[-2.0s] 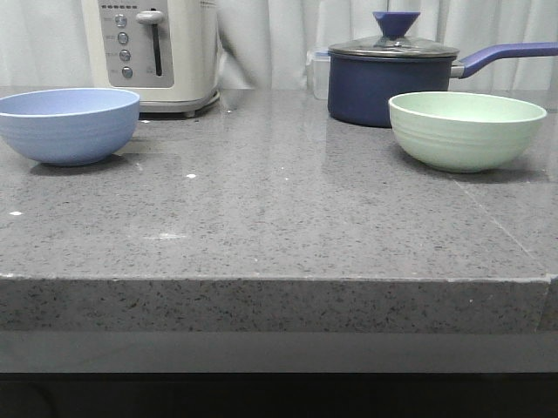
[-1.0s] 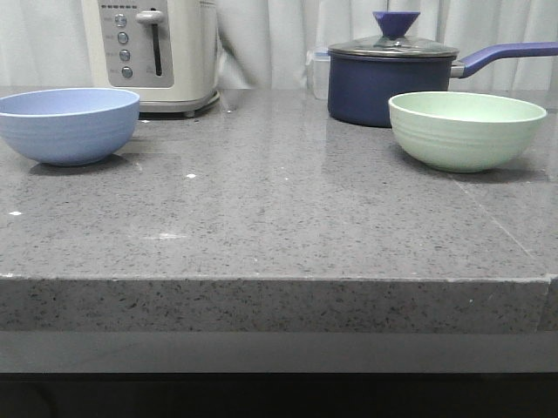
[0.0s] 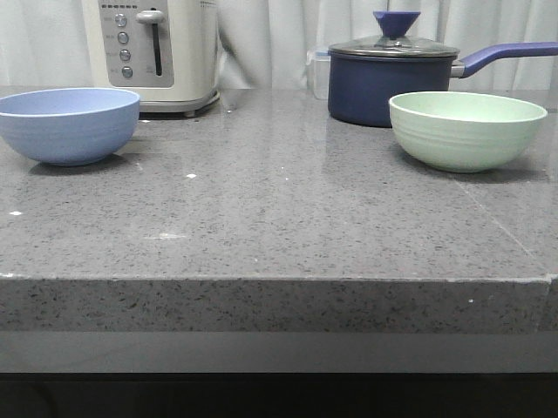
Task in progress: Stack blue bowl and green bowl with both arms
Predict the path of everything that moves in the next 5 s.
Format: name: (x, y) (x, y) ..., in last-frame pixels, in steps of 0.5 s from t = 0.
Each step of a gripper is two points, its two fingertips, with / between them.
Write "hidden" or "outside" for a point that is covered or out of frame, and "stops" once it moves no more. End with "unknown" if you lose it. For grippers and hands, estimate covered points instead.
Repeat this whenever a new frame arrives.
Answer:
green bowl: (467, 132) (467, 132) (467, 132) (467, 132) (467, 132) (467, 131) (458, 124) (347, 119) (287, 128) (285, 136) (285, 136)
robot's right gripper: outside outside outside outside (520, 80)/outside (510, 120)/(548, 127) (523, 110)/(527, 111) (414, 97)/(417, 97) (344, 106)/(348, 106) (332, 98)/(360, 102) (405, 36)/(438, 37)

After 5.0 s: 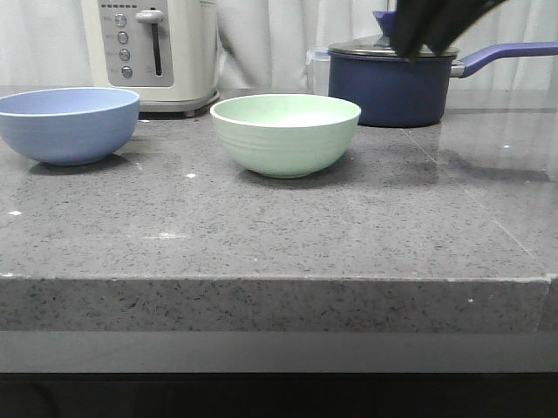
blue bowl: (67, 125) (67, 125) (67, 125) (67, 125) (67, 125) (67, 125) (67, 125) (67, 111) (66, 76) (137, 34) (241, 38)
robot's left gripper: outside outside outside outside outside outside (1, 79)/(56, 73) (25, 82)/(43, 80) (23, 50)/(26, 50) outside outside
robot's right gripper: (404, 35)/(437, 37) (407, 89)/(407, 89) (385, 121)/(385, 121) stops

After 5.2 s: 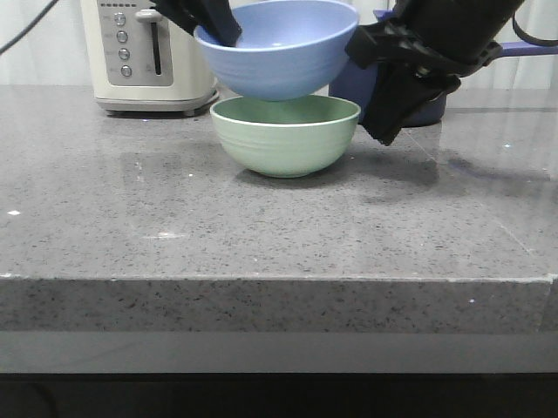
blue bowl: (277, 50) (286, 81) (286, 98) (285, 104) stops
robot's left gripper: outside (259, 38)/(262, 37) (259, 43)/(264, 43) (250, 28)/(279, 23) outside outside outside outside outside outside outside
robot's right gripper: (383, 118)/(383, 118) (383, 118)/(383, 118) (383, 118)/(383, 118) (383, 118)/(383, 118) (383, 118)/(383, 118) (383, 118)/(383, 118) (383, 118)/(383, 118) (383, 118)/(383, 118) (426, 43)/(426, 43) outside outside

